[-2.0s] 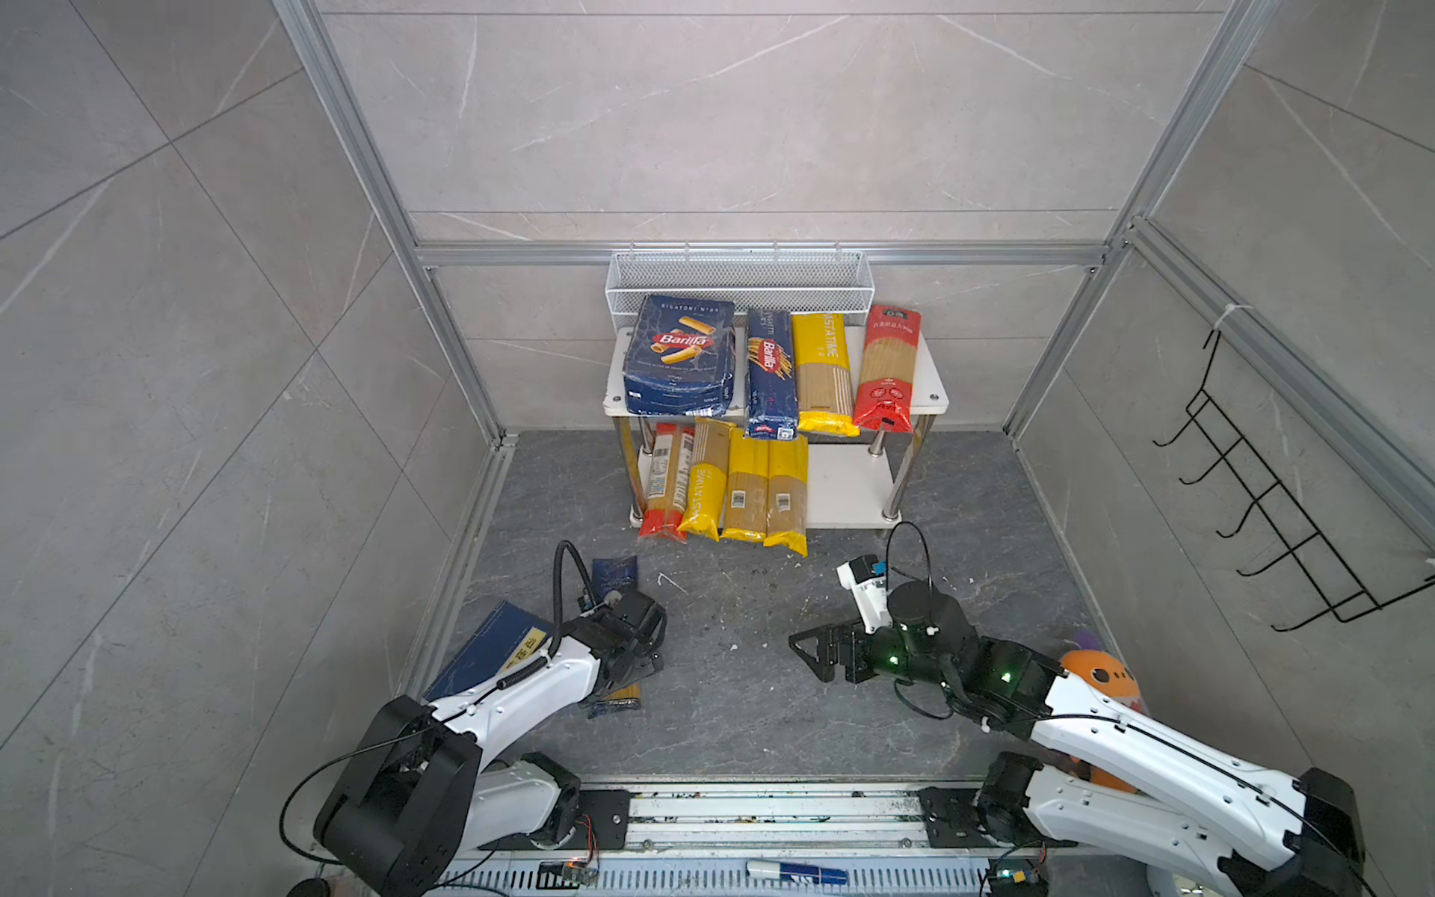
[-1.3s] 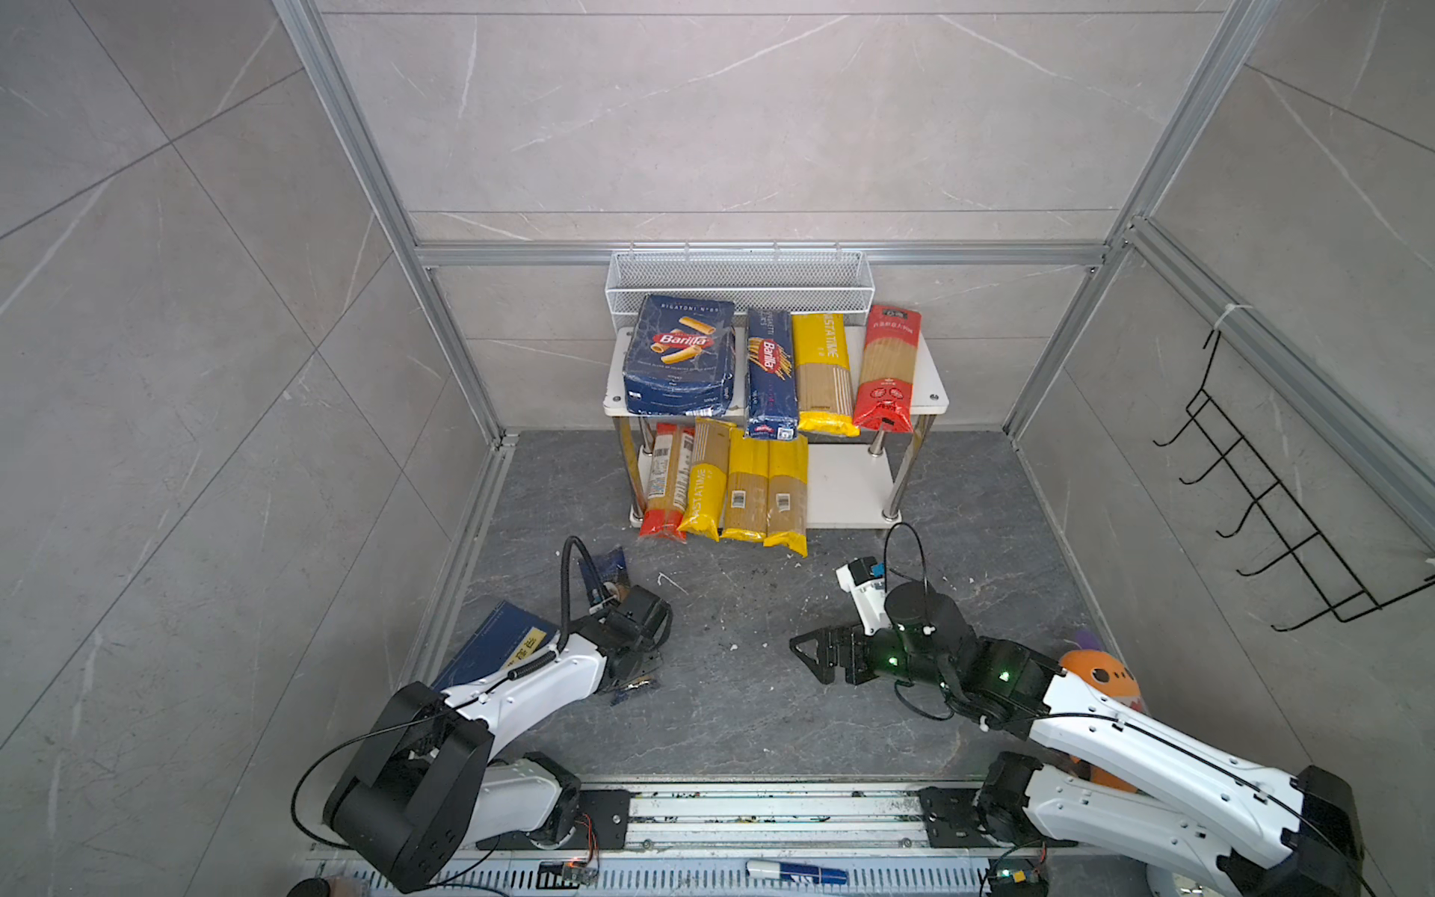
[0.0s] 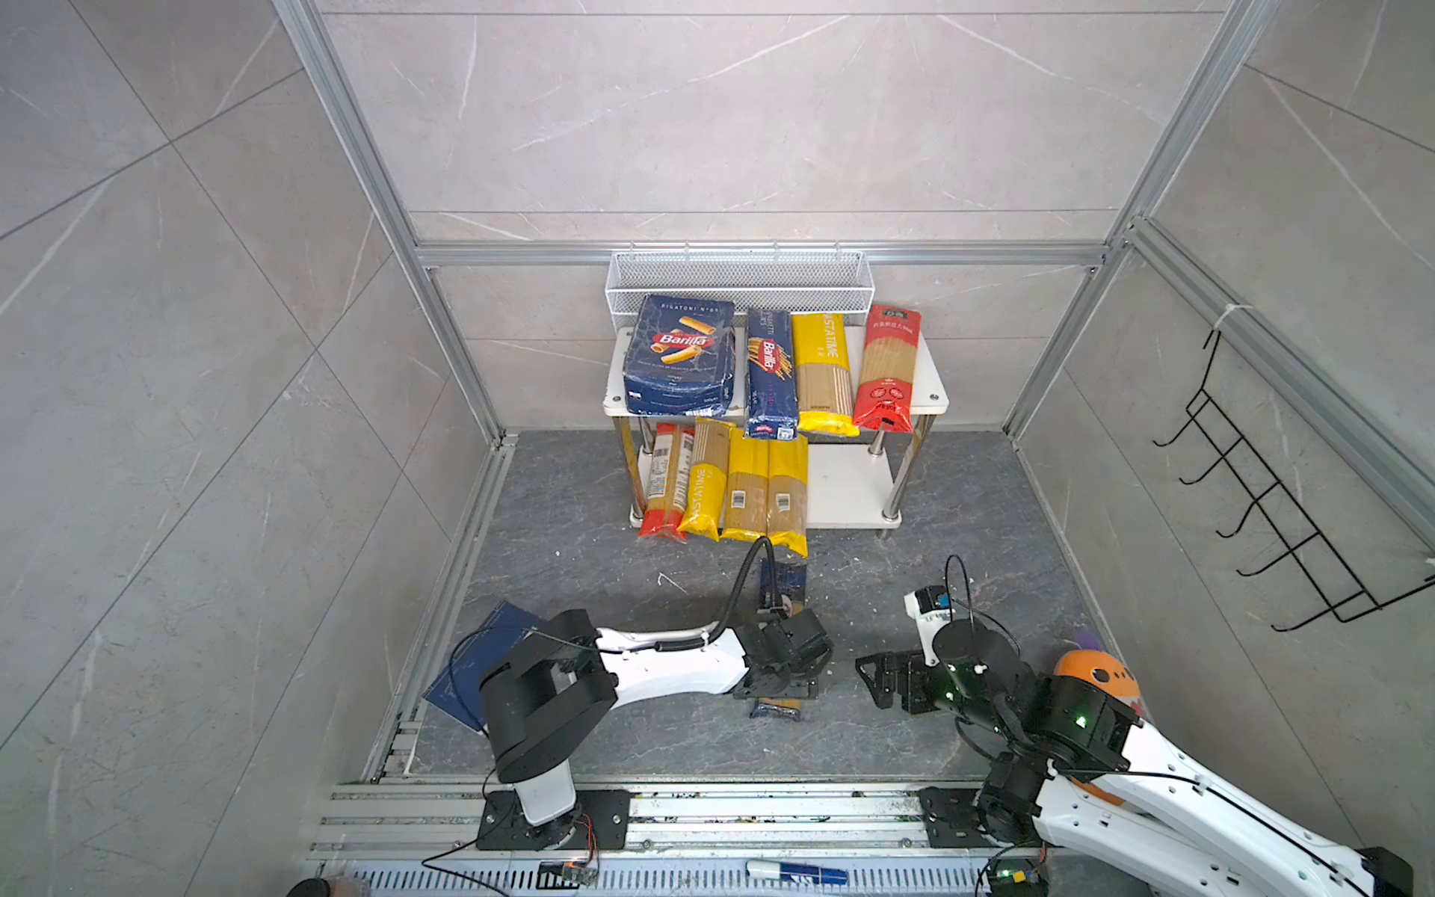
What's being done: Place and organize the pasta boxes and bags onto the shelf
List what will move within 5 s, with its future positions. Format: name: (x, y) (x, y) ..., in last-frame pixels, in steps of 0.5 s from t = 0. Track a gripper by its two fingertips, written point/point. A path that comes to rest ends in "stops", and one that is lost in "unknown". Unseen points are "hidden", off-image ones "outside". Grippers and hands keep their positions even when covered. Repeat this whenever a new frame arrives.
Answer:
blue and yellow spaghetti bag: (780, 639) (780, 639) (780, 639) (780, 639) (793, 644) (802, 653) (807, 666) (815, 641) (825, 592) (834, 543) (827, 498)
robot's left gripper: (765, 676)/(812, 675) (699, 649)/(757, 645) (613, 665)/(673, 652) (592, 668)/(652, 654) (585, 669)/(646, 655) (585, 666)/(647, 652) (587, 666)/(649, 652) (596, 658)/(659, 645) (612, 648)/(676, 639) (619, 636)/(683, 628) (622, 615)/(681, 601)
robot's right gripper: (857, 665)/(911, 658) (830, 686)/(884, 680) (765, 687)/(821, 676) (742, 681)/(798, 674) (769, 676)/(791, 676) (805, 707)/(825, 708) (805, 708)/(819, 711) (828, 695)/(840, 696) (837, 667)/(851, 671) (835, 572)/(846, 583) (826, 490)/(836, 500)

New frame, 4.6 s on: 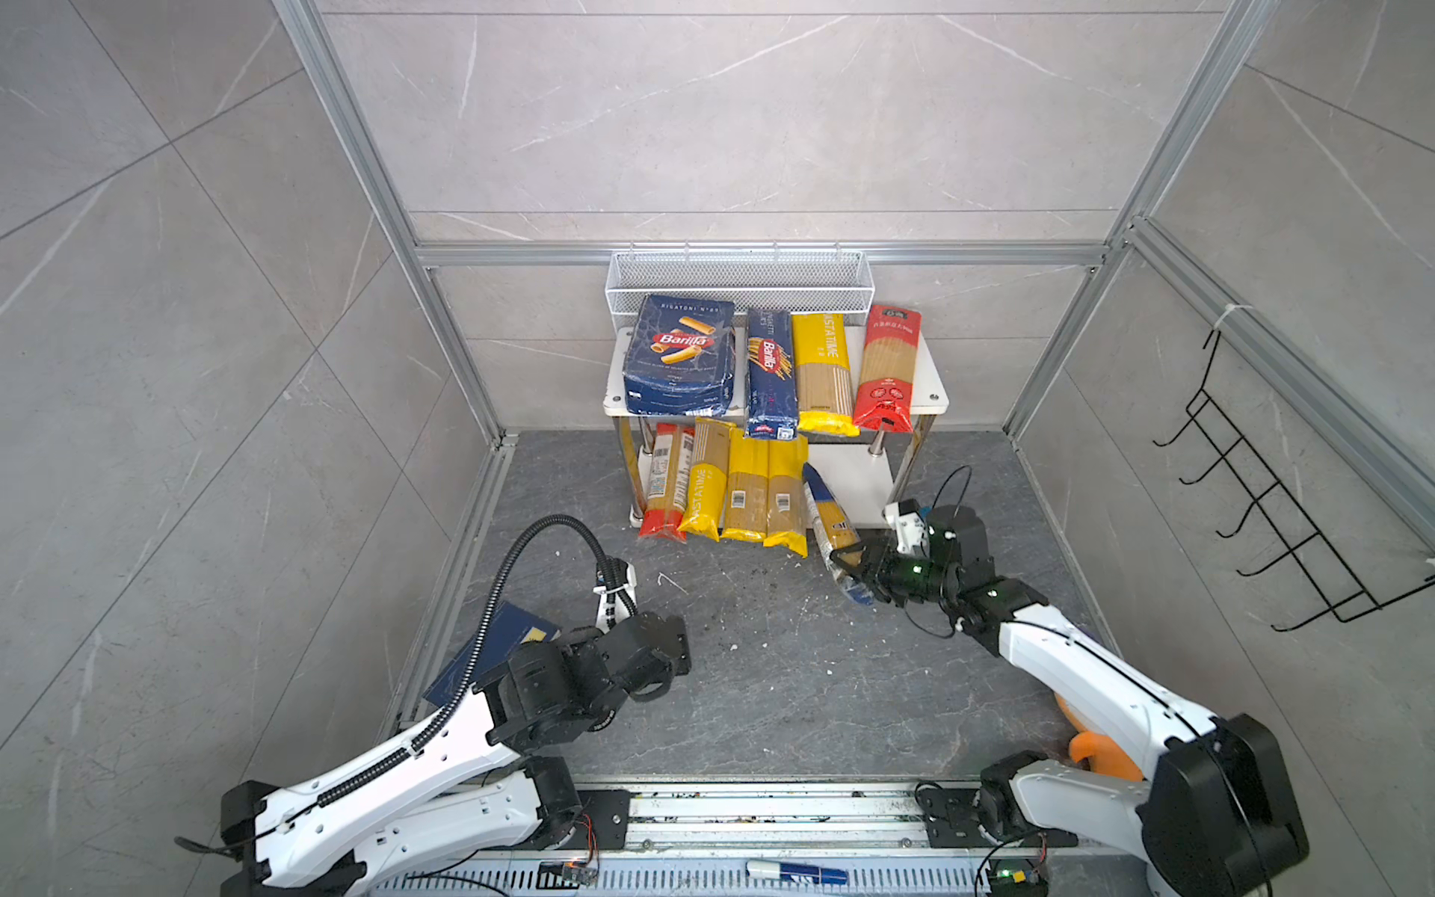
blue and yellow spaghetti bag: (836, 534) (825, 489) stops
robot's left gripper: (619, 633)/(682, 623) (626, 613)/(684, 599) (630, 608)/(687, 594) (619, 614)/(675, 600) (604, 623)/(662, 608) (578, 607)/(639, 596) (526, 582)/(588, 566) (525, 581)/(582, 567) (529, 571)/(586, 561) stops
robot's right gripper: (831, 554)/(842, 565) (819, 492)/(831, 501) (813, 501)/(837, 514) (821, 501)/(850, 517) (843, 551)/(874, 566) (884, 591)/(929, 602) (915, 589)/(970, 599) (911, 567)/(970, 574) (906, 552)/(964, 556) stops

